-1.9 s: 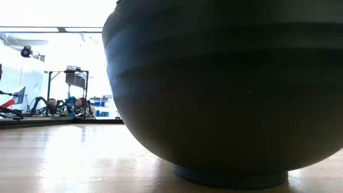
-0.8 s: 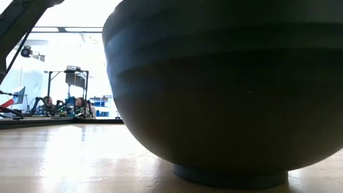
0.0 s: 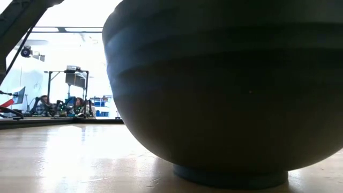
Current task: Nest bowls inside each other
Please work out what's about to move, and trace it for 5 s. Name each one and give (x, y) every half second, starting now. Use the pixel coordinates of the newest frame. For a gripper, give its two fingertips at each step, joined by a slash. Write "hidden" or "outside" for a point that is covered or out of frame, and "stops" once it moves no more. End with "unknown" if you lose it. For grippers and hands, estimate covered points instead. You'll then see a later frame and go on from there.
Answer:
black ribbed bowl: (232, 86) (232, 86) (232, 86) (232, 86) (231, 85) (227, 83) (219, 78) (153, 27) (151, 1) (181, 5) (190, 9)
left gripper: outside outside outside outside (127, 55)/(158, 22) (123, 88)/(145, 63) (119, 117)/(133, 100) (115, 99)/(126, 86) outside (163, 17)/(169, 10) (172, 21)/(177, 14)

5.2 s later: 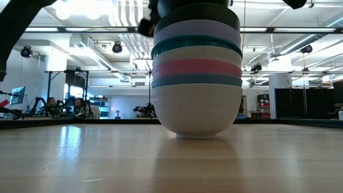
black ribbed bowl: (193, 11) (194, 9) (195, 8) (192, 13) (194, 20) (195, 24) stops
left gripper: (174, 23)/(180, 16) (172, 19)/(178, 13) (171, 16)/(177, 9) (168, 20)/(174, 13) (170, 26)/(176, 20) (172, 29)/(179, 21) (174, 29)/(182, 19) (176, 29)/(185, 16) (169, 16)/(180, 4) outside (108, 17)/(106, 3)

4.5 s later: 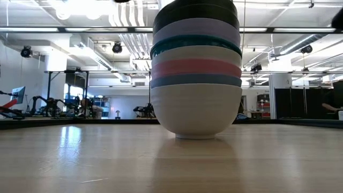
pale green bowl: hidden hidden hidden hidden hidden hidden (208, 4) (203, 9) (201, 11) stops
left gripper: outside (108, 17)/(106, 3) (88, 35)/(86, 23) (100, 34)/(99, 23) (110, 33)/(109, 22) (111, 32)/(110, 22) (111, 34)/(110, 23) (110, 36)/(109, 26) (109, 38)/(108, 28) stops

